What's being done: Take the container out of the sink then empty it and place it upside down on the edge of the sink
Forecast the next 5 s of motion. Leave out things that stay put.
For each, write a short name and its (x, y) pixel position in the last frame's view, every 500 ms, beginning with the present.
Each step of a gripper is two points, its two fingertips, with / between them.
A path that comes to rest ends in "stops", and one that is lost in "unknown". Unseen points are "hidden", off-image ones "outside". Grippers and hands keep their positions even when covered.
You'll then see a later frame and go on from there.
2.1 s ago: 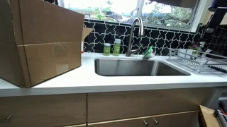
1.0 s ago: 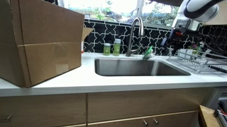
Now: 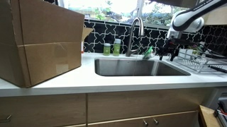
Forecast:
gripper: (171, 61)/(161, 61) (169, 71)/(159, 70) (163, 75)/(153, 74) (158, 78)/(149, 77) (153, 80)/(149, 80) (151, 81)/(150, 80) (151, 77)/(150, 77) (156, 67)/(155, 67) (159, 64)/(158, 64) (159, 61)/(158, 61) (157, 53)/(156, 54)

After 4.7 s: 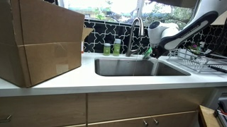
clear plastic container: (154, 60) (155, 58) (155, 58) (155, 58) hidden hidden (155, 62) (153, 62) (151, 63) (149, 63) (148, 65)
gripper: (158, 57)/(157, 58) (157, 51)/(156, 52) (156, 49)/(156, 50) (156, 46)/(156, 47) (158, 41)/(157, 43) (156, 41)/(156, 42) (151, 46)/(151, 48) (149, 52)/(148, 53) (150, 57)/(149, 59) (149, 59)/(149, 60) (148, 59)/(147, 61)

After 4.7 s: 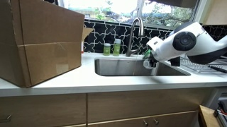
clear plastic container: (149, 64) (147, 67) (150, 69) (154, 70) (155, 72) (155, 73) stops
gripper: (149, 59)/(149, 60) (146, 61)/(146, 63) (151, 64)/(151, 66) (154, 64)/(154, 66) (155, 67)/(156, 69) (155, 67)/(156, 69) (155, 63)/(156, 73) (153, 61)/(153, 76) (149, 55)/(148, 71) (150, 53)/(148, 68) (156, 50)/(152, 63)

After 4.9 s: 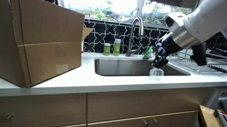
gripper: (154, 50)/(150, 64) (159, 50)/(154, 60) (160, 49)/(153, 55) (163, 52)/(154, 53) (165, 59)/(153, 57) (160, 65)/(148, 61) (160, 69)/(148, 66) (161, 72)/(149, 70) (160, 73)/(148, 71) (160, 74)/(148, 72) (161, 76)/(150, 74)

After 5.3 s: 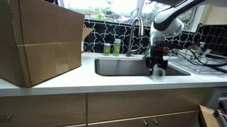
clear plastic container: (158, 74) (157, 71) (156, 69) (155, 68) (157, 69) (162, 69) (163, 70) hidden hidden hidden hidden
gripper: (161, 77)/(153, 76) (162, 73)/(153, 73) (160, 68)/(150, 69) (159, 66)/(149, 67) (159, 67)/(149, 68) (169, 67)/(158, 69) (168, 70)/(158, 70) (167, 72)/(157, 72) (165, 72)/(155, 72) (163, 72)/(154, 72) (164, 73)/(151, 73)

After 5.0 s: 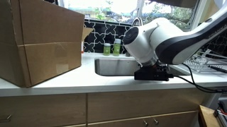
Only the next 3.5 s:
gripper: (164, 73)/(151, 73) (165, 73)/(149, 74) (160, 65)/(144, 64) (161, 55)/(144, 55) (167, 51)/(151, 52) (172, 50)/(158, 52) (180, 47)/(165, 49) unknown

